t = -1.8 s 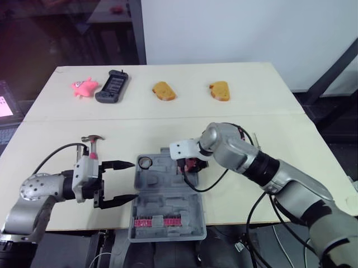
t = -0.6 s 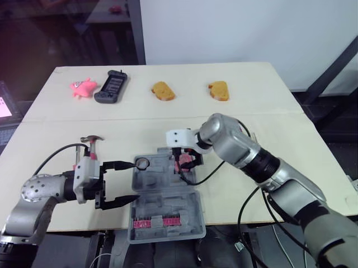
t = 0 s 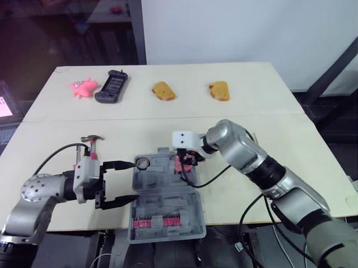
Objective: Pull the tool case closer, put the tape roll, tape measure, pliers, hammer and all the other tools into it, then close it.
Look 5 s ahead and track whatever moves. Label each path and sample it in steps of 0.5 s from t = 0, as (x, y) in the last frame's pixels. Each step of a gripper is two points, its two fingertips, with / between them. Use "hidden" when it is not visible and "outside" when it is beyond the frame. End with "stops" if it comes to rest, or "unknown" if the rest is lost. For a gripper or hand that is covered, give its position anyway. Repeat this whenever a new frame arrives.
left gripper: (137, 165)/(140, 196) (138, 166)/(142, 197) (138, 166)/(142, 197) (138, 166)/(142, 197) (137, 166)/(141, 196) (106, 168)/(113, 195) (47, 176)/(62, 196) (35, 179)/(52, 197) (107, 174)/(116, 201) (129, 169)/(135, 199) (133, 166)/(140, 197)
right gripper: (181, 162)/(183, 153) (183, 162)/(185, 152) (183, 164)/(185, 155) (183, 166)/(185, 157) (183, 163)/(185, 154) (212, 164)/(219, 151) (268, 189)/(280, 170) (280, 194)/(294, 175) (233, 161)/(253, 152) (232, 156)/(250, 152) (232, 155)/(248, 151)

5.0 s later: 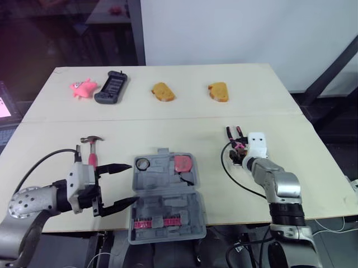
pink and black pliers: (237, 145) (237, 143) (196, 154) (163, 172) (164, 173) (160, 179) (157, 180) stops
left gripper: (133, 166)/(140, 197) (134, 165)/(142, 195) (121, 172)/(129, 200) (105, 180)/(113, 208) (103, 181)/(110, 210) (104, 179)/(112, 208) (105, 178)/(112, 206) stops
right gripper: (232, 155)/(248, 151) (237, 152)/(243, 151) (203, 161)/(206, 156) (173, 175)/(174, 169) (172, 175)/(173, 169) (167, 181)/(168, 175) (166, 182)/(167, 176) (158, 180)/(159, 176) (156, 183)/(157, 181) (157, 186)/(157, 183) (155, 178)/(155, 175)

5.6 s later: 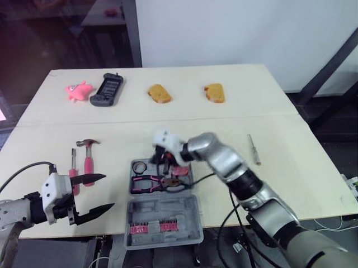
pink tape measure: (180, 166) (180, 166) (180, 166) (182, 165) (186, 165) (185, 165) (189, 156) (190, 150) (191, 145) (191, 148) (191, 150)
pink and black pliers: (158, 184) (158, 183) (159, 182) (160, 182) (163, 180) (163, 179) (166, 169) (168, 161) (170, 156) (169, 159) (169, 161)
gray tool case: (162, 202) (163, 202) (164, 200) (164, 199) (167, 197) (167, 196) (169, 184) (172, 176) (173, 170) (174, 173) (173, 175)
clear tester screwdriver: (255, 150) (255, 150) (255, 150) (256, 150) (260, 152) stops
left gripper: (107, 176)/(115, 203) (101, 183)/(110, 207) (98, 195)/(103, 209) (126, 198)/(126, 200) (138, 192)/(138, 193) (140, 190)/(140, 192) (144, 177)/(144, 179) (147, 169)/(147, 171) (149, 164)/(149, 165) (149, 167)/(149, 169) (148, 170)/(148, 171)
right gripper: (151, 162)/(152, 160) (194, 179)/(194, 177) (217, 195)/(218, 193) (203, 191)/(204, 190) (197, 190)/(198, 188) (195, 189)/(195, 188) (196, 180)/(196, 178) (196, 172)/(197, 171) (196, 166)/(197, 164) (196, 169)/(197, 167) (196, 171)/(197, 169)

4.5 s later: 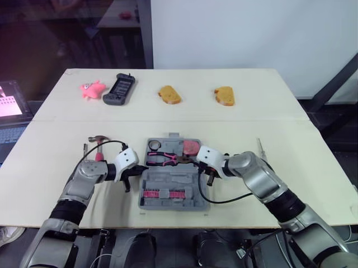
left gripper: (149, 167)/(149, 169) (148, 170)/(148, 171) (141, 172)/(141, 173) (115, 174)/(118, 181) (66, 176)/(78, 194) (48, 180)/(63, 197) (60, 176)/(73, 196) (94, 174)/(104, 198) (122, 172)/(129, 199) stops
right gripper: (196, 169)/(197, 167) (196, 171)/(197, 169) (202, 173)/(203, 171) (226, 177)/(231, 169) (270, 185)/(283, 165) (280, 190)/(293, 170) (274, 182)/(290, 165) (261, 167)/(278, 158) (250, 154)/(268, 152) (252, 152)/(264, 150) (255, 150)/(260, 149)

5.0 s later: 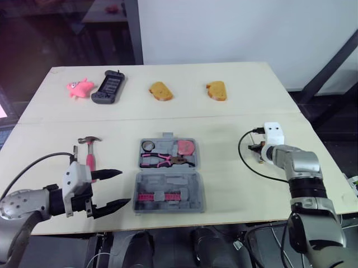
clear tester screwdriver: (257, 149) (243, 163) (229, 177) (221, 186) (222, 187) (223, 188) (226, 186) (231, 182) (236, 177) (232, 183) (228, 185)
left gripper: (123, 172)/(131, 199) (123, 171)/(131, 198) (123, 171)/(131, 198) (124, 170)/(131, 197) (125, 170)/(132, 197) (126, 169)/(133, 197) (126, 169)/(134, 196) (126, 168)/(134, 195) (126, 168)/(134, 194) (129, 167)/(136, 194) (131, 168)/(138, 195)
right gripper: (255, 150)/(260, 149) (241, 165)/(246, 164) (227, 180)/(232, 179) (218, 187)/(225, 186) (217, 183)/(228, 183) (216, 179)/(230, 179) (220, 177)/(233, 178) (226, 176)/(235, 178) (233, 175)/(238, 178) (230, 183)/(233, 182) (225, 186)/(228, 183)

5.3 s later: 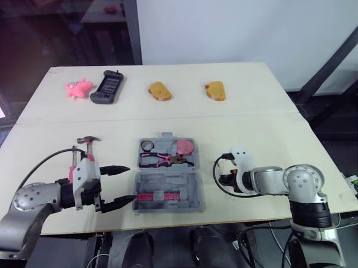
clear tester screwdriver: (225, 181) (220, 180) (221, 180) (220, 180) (222, 180) (222, 168) (192, 165) (167, 171) (162, 176) stops
left gripper: (131, 169)/(138, 196) (130, 169)/(137, 196) (130, 168)/(136, 195) (130, 168)/(136, 195) (130, 168)/(136, 195) (128, 167)/(135, 194) (121, 167)/(128, 193) (116, 169)/(123, 195) (116, 172)/(122, 198) stops
right gripper: (222, 181)/(226, 180) (217, 182)/(234, 172) (213, 187)/(231, 181) (212, 184)/(231, 182) (217, 183)/(227, 181) (221, 171)/(225, 169) (191, 167)/(194, 164) (168, 173)/(169, 169) (163, 178)/(163, 174) (160, 181)/(161, 173) (158, 185)/(159, 173)

